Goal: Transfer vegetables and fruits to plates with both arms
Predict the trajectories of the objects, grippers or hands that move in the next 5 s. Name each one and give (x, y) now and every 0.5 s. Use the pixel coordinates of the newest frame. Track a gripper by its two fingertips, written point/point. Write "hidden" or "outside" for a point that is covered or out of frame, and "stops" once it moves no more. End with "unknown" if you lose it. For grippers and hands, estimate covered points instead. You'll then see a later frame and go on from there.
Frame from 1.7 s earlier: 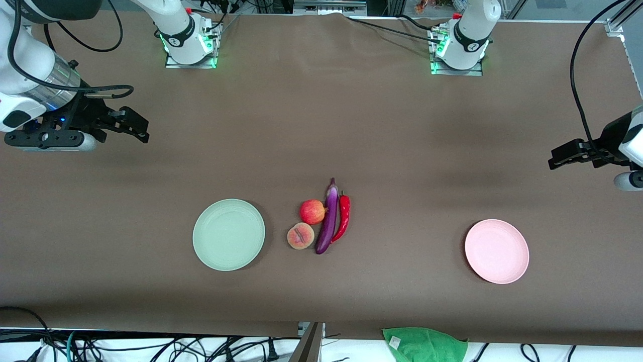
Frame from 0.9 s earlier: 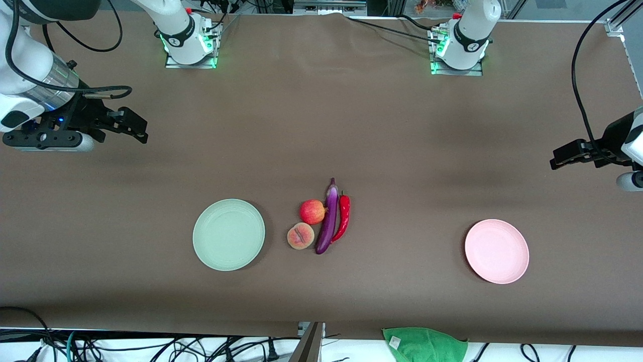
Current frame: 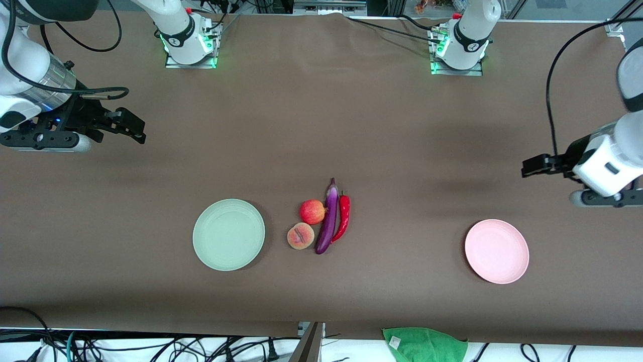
red chili pepper: (343, 217) (343, 217) (343, 217) (343, 217) (343, 217) (343, 217) (343, 218) (351, 221) (363, 226) (375, 231) (425, 241)
robot's left gripper: (523, 174)/(561, 173) (473, 197)/(508, 197) (396, 228)/(425, 227) (351, 220)/(378, 220) (344, 219)/(371, 220) (343, 221)/(369, 223) (345, 222)/(365, 223) (341, 222)/(365, 221) (346, 221)/(361, 221) (369, 230)/(376, 229) (445, 251)/(453, 251)
robot's right gripper: (104, 139)/(142, 141) (104, 139)/(142, 141) (104, 139)/(142, 141) (104, 140)/(143, 141) (148, 158)/(186, 156) (191, 176)/(223, 174) (235, 212)/(264, 214) (266, 232)/(292, 238) (283, 231)/(308, 238) (287, 232)/(311, 238) (291, 232)/(311, 237)

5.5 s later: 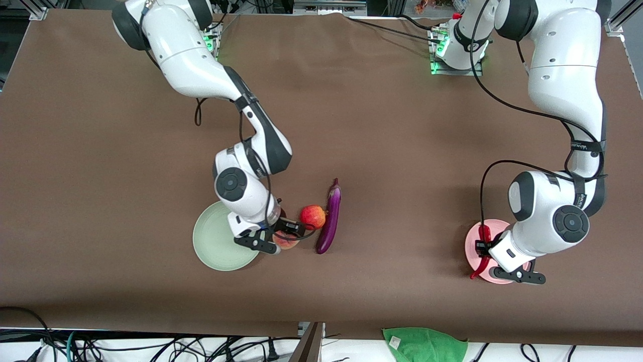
peach: (286, 236) (254, 236) (228, 232) (222, 222) stops
red pomegranate: (312, 217) (312, 217) (312, 217) (312, 217) (312, 217) (312, 217) (312, 217) (312, 217) (311, 217) (310, 218) (282, 221)
red chili pepper: (483, 252) (498, 256) (509, 259) (512, 259) stops
robot's left gripper: (481, 254)/(488, 255) (503, 258)/(516, 261) (475, 256)/(503, 263) (412, 247)/(440, 251) (382, 236)/(410, 240) (385, 238)/(413, 241) (386, 238)/(413, 241) (382, 237)/(409, 239) (371, 232)/(399, 234) (369, 231)/(396, 233) (359, 227)/(387, 230)
robot's right gripper: (276, 229)/(298, 235) (236, 232)/(260, 237) (220, 225)/(245, 231) (230, 220)/(256, 228) (292, 194)/(316, 207) (295, 198)/(316, 212) (299, 202)/(320, 217) (299, 208)/(320, 223) (299, 209)/(320, 223) (300, 213)/(319, 225) (274, 214)/(296, 224)

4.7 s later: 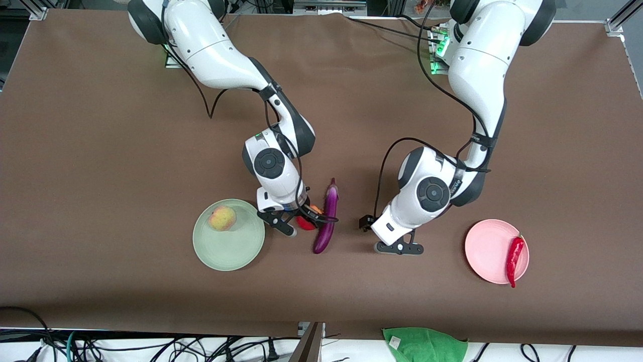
red pomegranate: (308, 218) (268, 223) (245, 224) stops
purple eggplant: (328, 217) (326, 217) (325, 217) (327, 217) (364, 243) (431, 268) (485, 270) (500, 261) (499, 251) (499, 246) (500, 246)
robot's left gripper: (365, 229)/(393, 231) (353, 225)/(380, 227) (313, 205)/(340, 209) (320, 209)/(340, 213) (347, 233)/(358, 234) (421, 262)/(432, 262) (486, 265)/(498, 266) (500, 254)/(511, 256) (494, 245)/(505, 247) (494, 239)/(512, 243) (499, 234)/(529, 241)
robot's right gripper: (298, 213)/(317, 225) (254, 217)/(277, 224) (231, 223)/(255, 228) (230, 223)/(257, 228) (224, 219)/(253, 223) (176, 189)/(211, 187) (102, 139)/(140, 133) (98, 131)/(136, 123) (94, 130)/(133, 122) (87, 130)/(126, 123) (92, 131)/(131, 124)

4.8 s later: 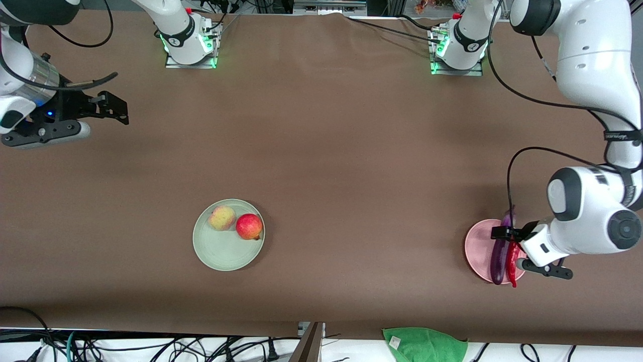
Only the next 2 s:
robot's left gripper: (493, 236)/(522, 242) (508, 230)/(540, 237) (540, 199)/(579, 205) (540, 140)/(582, 142) (535, 134)/(575, 133)
robot's right gripper: (87, 129)/(126, 122) (100, 133)/(139, 125) (99, 135)/(138, 127) (106, 139)/(144, 131) (97, 141)/(135, 135)

